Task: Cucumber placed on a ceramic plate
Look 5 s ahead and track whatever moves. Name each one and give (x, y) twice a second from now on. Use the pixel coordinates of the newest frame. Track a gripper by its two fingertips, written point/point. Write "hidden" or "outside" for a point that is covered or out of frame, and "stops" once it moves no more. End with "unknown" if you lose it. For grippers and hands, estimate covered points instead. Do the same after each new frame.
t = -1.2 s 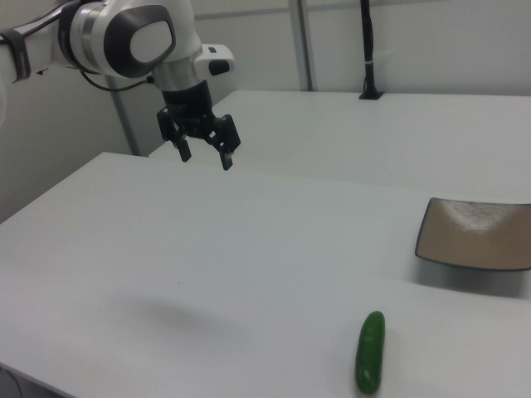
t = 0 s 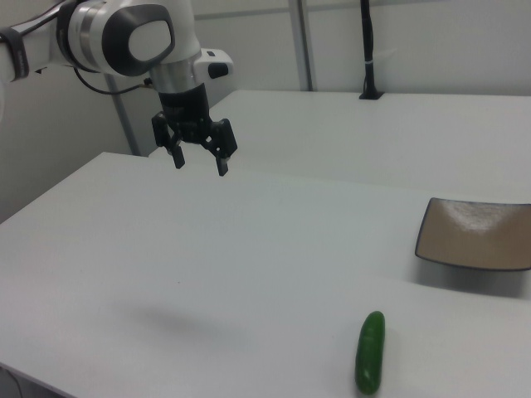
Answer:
green cucumber: (370, 352) (370, 352) (370, 352) (370, 352) (370, 352) (370, 352) (370, 352) (370, 352) (369, 352) (383, 329) (398, 305)
gripper: (223, 174)/(183, 167) (251, 182)/(203, 183) (277, 196)/(226, 195) (327, 226)/(272, 225) (377, 266)/(324, 264) (393, 307)/(342, 303) (394, 344)/(343, 340) (395, 356)/(345, 353) (388, 360)/(356, 359) (386, 359)/(361, 359) (414, 312)/(388, 313)

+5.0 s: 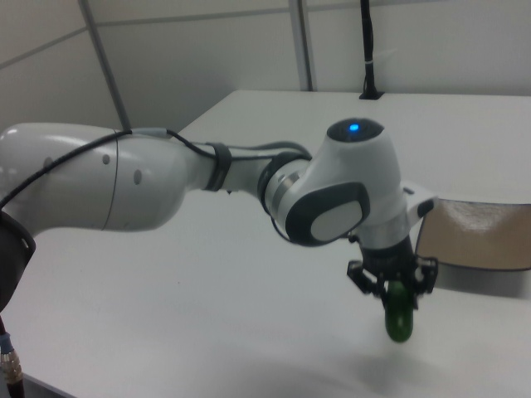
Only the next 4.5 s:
green cucumber: (399, 303) (421, 269) (442, 236) (464, 203) (473, 214) (481, 229) stops
gripper: (416, 306)/(390, 307) (433, 274)/(407, 274) (476, 229)/(452, 227) (479, 209)/(458, 207) (475, 212)/(453, 210) (480, 208)/(445, 205) (478, 183)/(435, 182) (423, 184)/(376, 177) (312, 179)/(269, 168) (212, 166)/(174, 154)

